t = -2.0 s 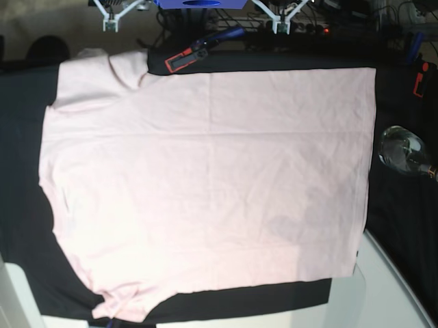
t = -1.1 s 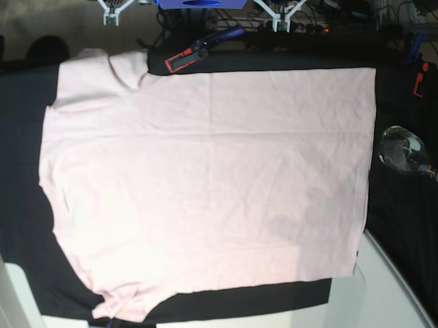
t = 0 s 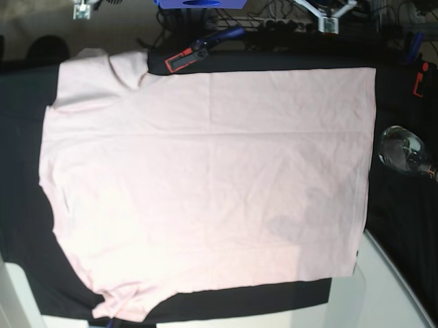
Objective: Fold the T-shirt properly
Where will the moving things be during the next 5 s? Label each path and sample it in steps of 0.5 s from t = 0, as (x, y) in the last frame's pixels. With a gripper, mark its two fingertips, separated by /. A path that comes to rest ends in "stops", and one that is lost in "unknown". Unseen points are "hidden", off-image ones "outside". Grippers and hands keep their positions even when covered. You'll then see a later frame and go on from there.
robot's left gripper: (319, 24)/(319, 24) (368, 46)/(368, 46) (366, 69)/(366, 69) (366, 64)/(365, 64) (386, 68)/(386, 68) (380, 73)/(380, 73) (377, 67)/(377, 67) (376, 71)/(375, 71) (376, 77)/(376, 77) (381, 67)/(363, 72) (379, 63)/(363, 70)
robot's right gripper: (96, 9)/(96, 9) (47, 53)/(47, 53) (56, 83)/(56, 83) (19, 51)/(2, 45) (43, 79)/(25, 76) (54, 78)/(36, 75) (64, 82)/(42, 78) (80, 87)/(56, 84) (93, 80)/(79, 80) (90, 78)/(86, 78) (90, 78)/(86, 78)

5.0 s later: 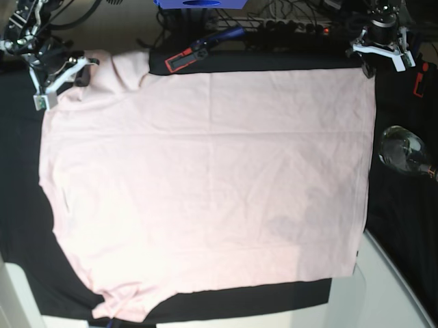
pale pink T-shirt: (204, 178) (204, 178) (204, 178) (203, 179) (203, 179) (203, 179) (203, 178) (203, 179) (196, 187) (193, 197) (192, 205)
robot's left gripper: (380, 64)/(363, 71) (365, 75)/(348, 81) (357, 78)/(356, 78) (362, 86)/(361, 86) (365, 94)/(363, 95) (369, 96)/(367, 96) (367, 88)/(366, 88) (368, 92)/(367, 93) (368, 111)/(366, 111) (383, 132)/(381, 133) (382, 143)/(381, 144)
robot's right gripper: (90, 78)/(86, 78) (90, 78)/(86, 78) (90, 78)/(86, 78) (85, 79)/(81, 79) (58, 106)/(54, 106) (58, 87)/(32, 85) (75, 86)/(55, 85) (57, 84)/(56, 84) (38, 121)/(38, 121) (47, 147)/(46, 147) (52, 161)/(52, 161)

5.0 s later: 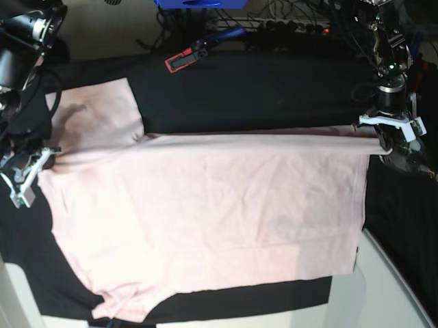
robot's left gripper: (382, 143)/(381, 144) (367, 156)/(366, 156) (365, 155)/(364, 156) (373, 154)/(371, 155) (369, 160)/(368, 161) (369, 165)/(368, 166) (379, 160)/(363, 168) (386, 167)/(368, 174) (363, 129)/(345, 132) (364, 125)/(346, 129) (364, 124)/(346, 127)
robot's right gripper: (52, 161)/(52, 161) (62, 170)/(62, 170) (68, 182)/(67, 182) (70, 187)/(70, 187) (76, 196)/(75, 196) (76, 197)/(75, 197) (71, 210)/(52, 207) (50, 158)/(29, 154) (66, 134)/(47, 129) (60, 134)/(43, 128) (55, 129)/(55, 129)

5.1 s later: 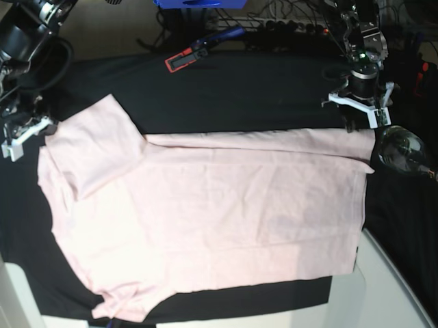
robot's right gripper: (55, 129)/(55, 129) (52, 142)/(51, 142) (61, 187)/(60, 187) (79, 204)/(78, 204) (104, 226)/(103, 226) (105, 243)/(105, 242) (109, 255)/(87, 248) (100, 183)/(86, 175) (126, 172)/(111, 165) (139, 180)/(126, 172) (136, 184)/(123, 175)

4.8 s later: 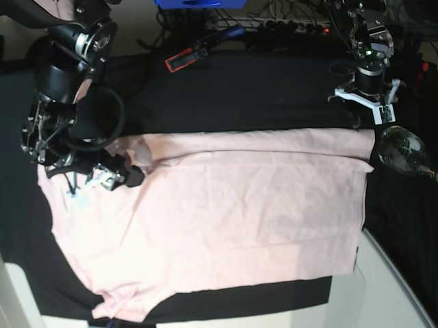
robot's left gripper: (369, 116)/(351, 119) (369, 116)/(352, 120) (369, 117)/(352, 120) (370, 117)/(352, 120) (369, 116)/(352, 120) (370, 116)/(352, 120) (370, 117)/(352, 120) (369, 114)/(351, 117) (369, 113)/(351, 116) (373, 114)/(355, 117) (377, 113)/(360, 117)
robot's right gripper: (140, 179)/(127, 171) (143, 184)/(131, 174) (138, 192)/(129, 185) (141, 190)/(141, 190) (148, 209)/(148, 209) (157, 221)/(157, 221) (123, 232)/(109, 217) (124, 201)/(113, 184) (123, 195)/(113, 177) (126, 202)/(117, 187) (121, 195)/(121, 195)

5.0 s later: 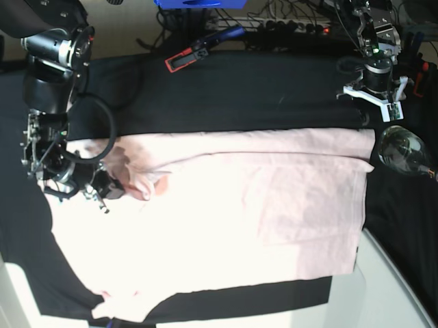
robot's right gripper: (121, 195)/(121, 195) (139, 205)/(139, 205) (115, 185)/(111, 167) (119, 203)/(114, 185) (112, 196)/(110, 189) (118, 193)/(118, 192) (137, 209)/(137, 208) (145, 234)/(144, 234) (133, 243)/(132, 242) (134, 250)/(133, 249) (127, 252)/(127, 252)

